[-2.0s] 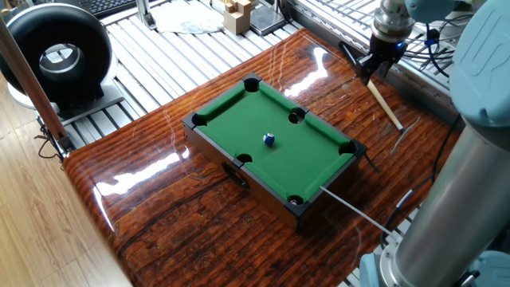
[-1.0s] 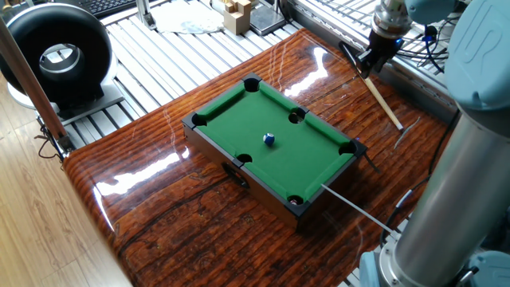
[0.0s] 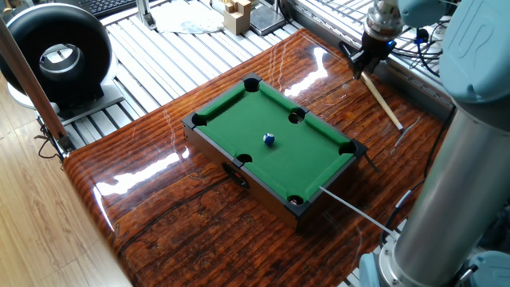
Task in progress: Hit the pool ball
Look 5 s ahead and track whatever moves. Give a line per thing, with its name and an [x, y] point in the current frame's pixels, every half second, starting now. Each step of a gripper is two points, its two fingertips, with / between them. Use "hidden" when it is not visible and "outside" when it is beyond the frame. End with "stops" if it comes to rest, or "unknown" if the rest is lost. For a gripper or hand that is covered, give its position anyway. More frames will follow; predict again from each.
wooden pool cue with black handle: [371, 86] [368, 87] [367, 87] [367, 87] [364, 86] [358, 91] [354, 93] stops
gripper: [354, 78]/[367, 72] [353, 79]/[363, 75] [355, 78]/[358, 77] [357, 76]/[357, 76] [353, 74]/[353, 74] [346, 74]/[347, 74] [340, 75]/[349, 72] [338, 71]/[352, 66] [334, 69]/[352, 62] [327, 69]/[352, 59] [325, 70]/[350, 60]

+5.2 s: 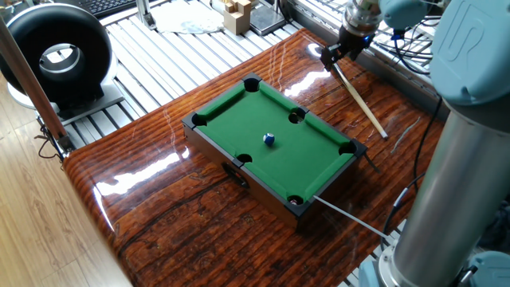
wooden pool cue with black handle: [354, 93] [354, 93] [354, 93] [354, 93] [354, 93] [354, 93] [356, 95] [360, 96] [365, 92] [365, 88] [359, 86]
gripper: [326, 69]/[351, 59] [327, 70]/[347, 62] [329, 72]/[343, 67] [330, 72]/[341, 69] [330, 72]/[341, 68] [330, 73]/[340, 69] [333, 77]/[338, 75] [339, 78]/[340, 78] [342, 76]/[342, 75] [343, 66]/[343, 66] [341, 57]/[342, 57]

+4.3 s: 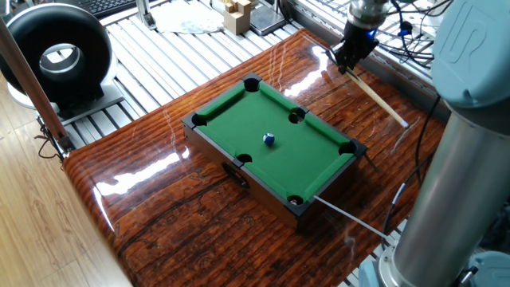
wooden pool cue with black handle: [367, 88] [361, 86] [356, 85] [353, 83] [355, 85] [361, 85] [369, 79] [368, 73] [356, 75] [332, 80] [320, 79]
gripper: [343, 71]/[343, 71] [342, 61]/[343, 61] [339, 56]/[339, 56] [337, 59]/[337, 59] [338, 62]/[338, 62] [341, 63]/[341, 63] [344, 60]/[344, 60] [340, 57]/[340, 57] [326, 59]/[327, 59] [311, 60]/[312, 59] [302, 56]/[302, 56]

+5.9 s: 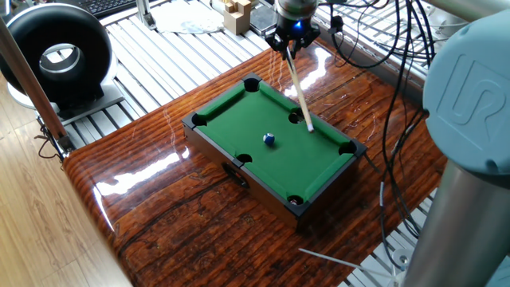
wooden pool cue with black handle: [296, 82] [303, 86] [303, 86] [298, 84] [293, 81] [296, 79] [297, 77] [297, 77] [296, 82] [292, 70] [287, 60]
gripper: [287, 57]/[288, 57] [292, 61]/[293, 61] [295, 64]/[296, 64] [290, 53]/[291, 53] [286, 52]/[286, 52] [285, 53]/[285, 53] [287, 51]/[287, 50] [286, 50]/[286, 50] [284, 55]/[284, 55] [282, 49]/[283, 49] [278, 37]/[279, 37]

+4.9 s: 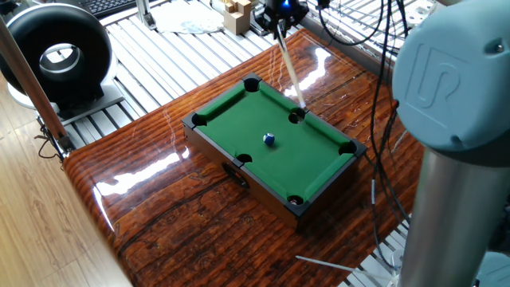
wooden pool cue with black handle: [288, 61] [278, 58] [269, 56] [264, 54] [260, 57] [256, 65] [256, 67] [260, 66] [265, 65] [266, 66] [259, 67]
gripper: [279, 37]/[279, 37] [271, 33]/[271, 33] [260, 30]/[261, 30] [254, 26]/[255, 26] [251, 30]/[251, 30] [248, 38]/[248, 38] [248, 38]/[248, 38] [252, 38]/[252, 38] [253, 39]/[254, 39] [253, 40]/[254, 40] [248, 41]/[249, 41]

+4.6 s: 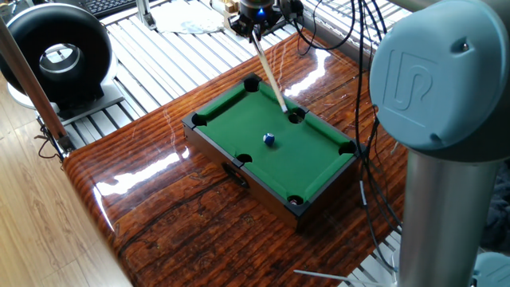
wooden pool cue with black handle: [266, 66] [257, 67] [250, 64] [244, 65] [241, 68] [241, 70] [240, 72] [239, 73] [237, 74] [237, 77] [237, 81]
gripper: [253, 40]/[254, 40] [247, 41]/[248, 41] [243, 40]/[243, 39] [235, 40]/[235, 39] [231, 41]/[232, 41] [229, 44]/[229, 44] [228, 46]/[228, 46] [227, 47]/[227, 47] [225, 45]/[225, 45] [224, 47]/[224, 47] [221, 50]/[222, 50]

